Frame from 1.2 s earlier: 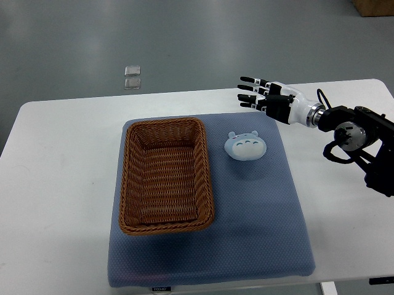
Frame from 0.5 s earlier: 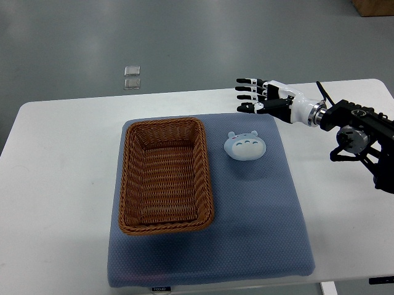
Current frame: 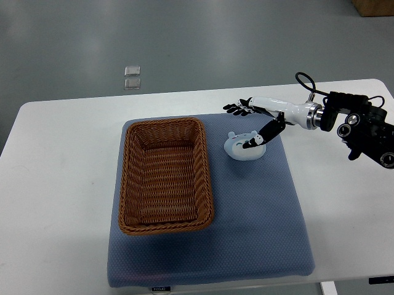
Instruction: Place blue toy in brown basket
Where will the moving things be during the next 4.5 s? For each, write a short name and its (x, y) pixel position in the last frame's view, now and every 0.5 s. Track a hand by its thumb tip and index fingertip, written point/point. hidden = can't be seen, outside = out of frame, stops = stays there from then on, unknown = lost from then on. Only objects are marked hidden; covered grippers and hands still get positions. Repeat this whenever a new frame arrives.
light blue plush toy: (245, 146) (245, 146) (245, 146) (244, 145) (245, 142) (229, 125) (187, 139) (153, 160) (180, 170) (180, 171)
white and black robot hand: (243, 146)/(227, 111) (247, 153)/(227, 119) (250, 160)/(227, 127) (252, 160)/(229, 133) (248, 148)/(236, 129) (232, 130)/(223, 110) (190, 145)/(178, 124) (153, 165)/(135, 139) (161, 169)/(129, 125) (187, 126)/(180, 83)

